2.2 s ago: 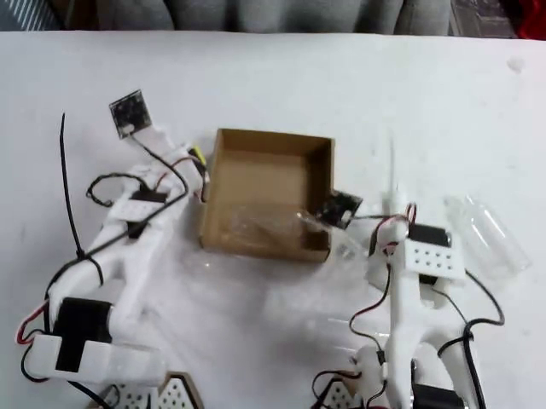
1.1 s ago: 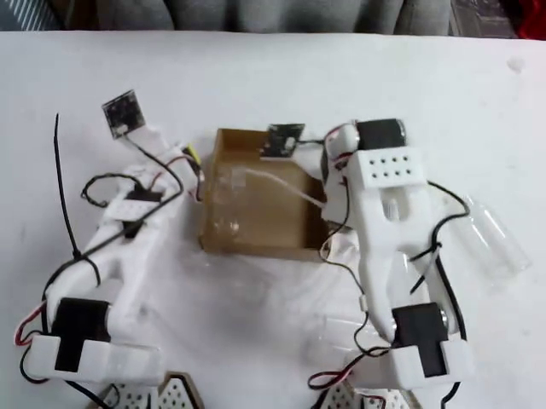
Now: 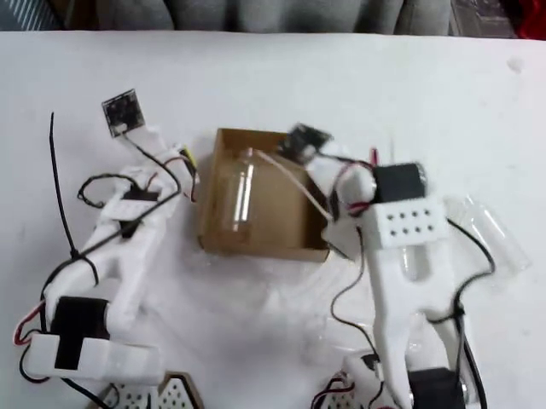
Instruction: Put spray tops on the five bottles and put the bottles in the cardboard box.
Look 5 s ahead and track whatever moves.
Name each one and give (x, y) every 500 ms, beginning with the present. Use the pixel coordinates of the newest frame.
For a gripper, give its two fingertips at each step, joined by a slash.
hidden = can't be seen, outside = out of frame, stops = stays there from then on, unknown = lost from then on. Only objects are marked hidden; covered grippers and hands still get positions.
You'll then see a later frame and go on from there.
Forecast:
clear plastic bottle: (240, 194) (231, 190) (237, 191) (242, 191) (241, 192) (240, 190) (232, 187) (182, 198) (147, 223) (151, 245) (148, 239)
white spray top: (326, 213) (374, 248) (382, 259) (389, 270) (394, 277) (394, 277) (394, 277) (379, 286) (369, 291) stops
left gripper: (170, 161)/(188, 151) (170, 161)/(188, 151) (194, 161)/(216, 154) (219, 160)/(244, 158) (232, 166)/(276, 171) (231, 168)/(271, 172) (224, 163)/(262, 166) (174, 183)/(218, 183) (133, 213)/(176, 209) (133, 229)/(174, 228) (136, 227)/(176, 227)
right gripper: (343, 242)/(357, 226) (385, 271)/(397, 254) (391, 279)/(404, 263) (397, 287)/(411, 272) (401, 291)/(415, 278) (400, 292)/(415, 278) (401, 290)/(417, 275) (401, 293)/(420, 272) (403, 289)/(424, 270) (406, 281)/(427, 264) (406, 281)/(427, 264)

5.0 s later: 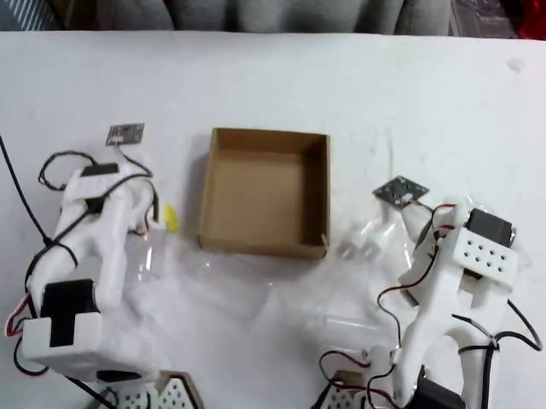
clear plastic bottle: (148, 239) (148, 239) (149, 241) (149, 243) (149, 236) (148, 225) (146, 222) (146, 223) (147, 223) (150, 209) (175, 206)
white spray top: (369, 291) (369, 291) (369, 291) (369, 291) (369, 291) (369, 291) (369, 291) (369, 291) (369, 291) (381, 303) hidden
white spray top: (346, 251) (346, 251) (346, 251) (346, 251) (346, 251) (346, 251) (346, 251) (348, 249) (351, 246) (369, 219) (378, 186)
left gripper: (136, 227)/(176, 227) (136, 226)/(176, 227) (137, 225)/(179, 228) (137, 225)/(177, 230) (133, 220)/(171, 218) (129, 212)/(167, 205) (127, 210)/(165, 201) (127, 210)/(165, 201) (127, 210)/(165, 201) (132, 180)/(171, 173) (158, 173)/(203, 169)
right gripper: (406, 281)/(427, 264) (406, 281)/(427, 264) (406, 281)/(427, 264) (405, 281)/(427, 264) (391, 255)/(417, 240) (368, 216)/(401, 210) (357, 212)/(389, 214) (352, 222)/(380, 228) (348, 230)/(371, 235) (357, 195)/(381, 199) (359, 178)/(393, 174)

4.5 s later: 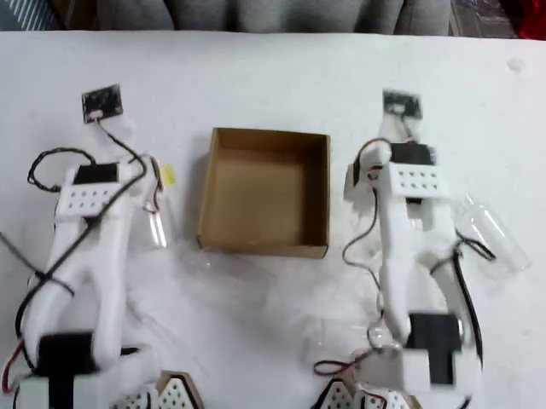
clear plastic bottle: (150, 209) (175, 206) (187, 207) (191, 212) (193, 213) (200, 213) (201, 213) (201, 213) (201, 213) (204, 216) (206, 218)
white spray top: (369, 219) (378, 186) (400, 156) (305, 104) (213, 101) (203, 97) (203, 113) (201, 134) (199, 156) (203, 172) (206, 179)
left gripper: (132, 180)/(171, 173) (158, 173)/(203, 169) (178, 170)/(225, 177) (189, 174)/(236, 189) (192, 174)/(239, 192) (197, 178)/(244, 195) (198, 179)/(245, 196) (197, 180)/(244, 196) (196, 181)/(244, 196) (196, 186)/(245, 197) (195, 187)/(246, 197)
right gripper: (357, 195)/(381, 199) (359, 178)/(393, 174) (374, 146)/(416, 132) (277, 92)/(314, 66) (183, 92)/(223, 66) (173, 87)/(215, 63) (175, 104)/(215, 83) (177, 128)/(212, 109) (179, 152)/(210, 136) (187, 169)/(214, 154) (190, 183)/(221, 159)

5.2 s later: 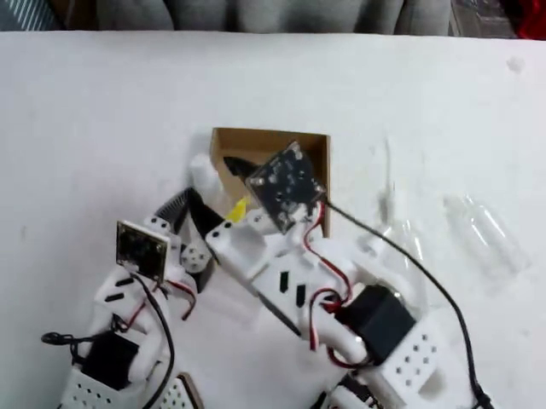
clear plastic bottle: (206, 217) (206, 217) (202, 200) (216, 139) (229, 134) (233, 132) (233, 135) (231, 136) (231, 136) (233, 136) (232, 140)
white spray top: (206, 181) (206, 181) (198, 165) (209, 102) (225, 99) (229, 98) (230, 101) (228, 103) (228, 103) (228, 104) (228, 110)
left gripper: (195, 187)/(246, 197) (195, 187)/(246, 197) (188, 168)/(240, 179) (200, 112)/(248, 117) (217, 106)/(258, 110) (221, 105)/(259, 108) (223, 108)/(259, 111) (220, 109)/(257, 111) (219, 109)/(256, 111) (220, 109)/(260, 113) (218, 113)/(267, 120)
right gripper: (190, 188)/(224, 158) (265, 193)/(279, 187) (284, 241)/(298, 235) (272, 257)/(285, 251) (275, 250)/(284, 246) stops

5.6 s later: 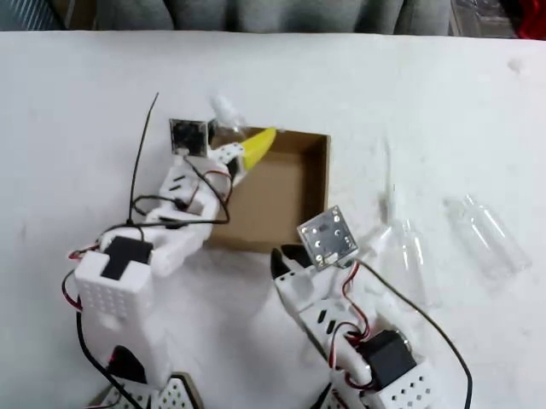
left gripper: (216, 118)/(276, 129) (212, 123)/(273, 132) (205, 131)/(269, 137) (167, 174)/(235, 173) (133, 212)/(198, 206) (115, 234)/(148, 229) (115, 251)/(130, 244) (100, 248)/(113, 241) (74, 247)/(85, 238) (57, 246)/(67, 236) (49, 245)/(59, 234)
right gripper: (274, 249)/(282, 245) (274, 248)/(282, 244) (273, 246)/(282, 243) (288, 247)/(297, 242) (301, 254)/(309, 248) (302, 290)/(308, 280) (296, 321)/(297, 302) (279, 321)/(283, 290) (261, 317)/(270, 282) (248, 316)/(259, 282) (236, 317)/(248, 285)

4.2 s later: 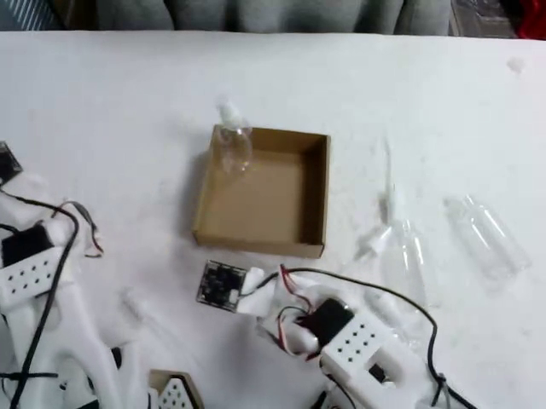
clear plastic bottle: (229, 281) (225, 280) (224, 277) (224, 273) (202, 274) (180, 269) (174, 266) stops
left gripper: (61, 247)/(73, 237) (53, 246)/(64, 235) (49, 245)/(59, 234) stops
right gripper: (254, 315)/(265, 280) (243, 316)/(255, 283) (252, 306)/(266, 276) (273, 288)/(290, 263) (243, 299)/(258, 273) (218, 311)/(231, 284) (209, 329)/(218, 301) (201, 354)/(206, 326) (197, 362)/(202, 338) (195, 365)/(199, 347) (196, 360)/(201, 347)

